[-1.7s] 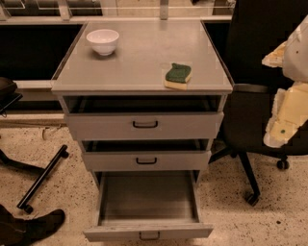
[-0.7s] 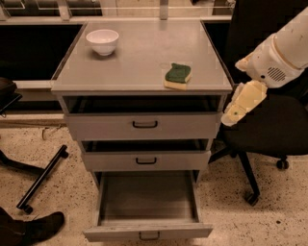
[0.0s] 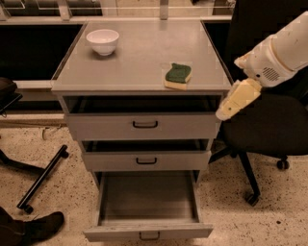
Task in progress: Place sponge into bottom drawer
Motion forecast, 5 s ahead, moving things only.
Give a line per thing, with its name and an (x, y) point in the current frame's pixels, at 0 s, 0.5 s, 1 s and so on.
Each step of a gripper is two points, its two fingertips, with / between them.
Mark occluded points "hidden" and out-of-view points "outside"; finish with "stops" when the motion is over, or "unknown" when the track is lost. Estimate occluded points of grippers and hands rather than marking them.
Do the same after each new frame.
robot gripper with cream fingers: (219, 117)/(235, 62) (202, 103)/(227, 56) (192, 98)/(220, 56) (185, 97)/(214, 60) (179, 95)/(208, 64) (176, 91)/(206, 68) (174, 89)/(205, 67) (172, 88)/(204, 67) (167, 89)/(199, 68) (166, 91)/(197, 69) (165, 90)/(196, 69)

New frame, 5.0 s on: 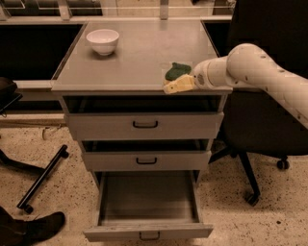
green and yellow sponge: (178, 76) (178, 76) (178, 76) (179, 75) (180, 75) (192, 81) (203, 92) (212, 101) (206, 107) (183, 140) (175, 151)
robot gripper with cream fingers: (165, 90)/(196, 69) (164, 88)/(195, 66) (165, 86)/(193, 66) (167, 83)/(189, 66) (168, 82)/(189, 67) (182, 92)/(199, 72) (196, 105)/(211, 82) (205, 115)/(218, 90) (202, 121)/(214, 96) (180, 153)/(190, 127) (172, 164)/(181, 138)

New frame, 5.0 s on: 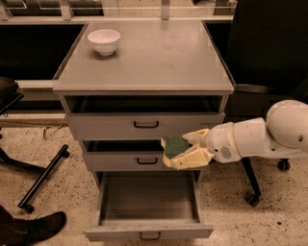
green and yellow sponge: (175, 151) (166, 172) (161, 185) (160, 186) (155, 191) (149, 198) (147, 201) (148, 201) (149, 201) (150, 200) (152, 199)
robot gripper with cream fingers: (172, 164)/(181, 138) (163, 186)/(173, 159) (155, 198)/(167, 175) (155, 199)/(167, 176) (150, 203)/(162, 183) (142, 208)/(156, 193) (140, 209)/(154, 197) (141, 208)/(155, 197) (142, 206)/(156, 198) (142, 204)/(157, 198) (143, 203)/(159, 198)

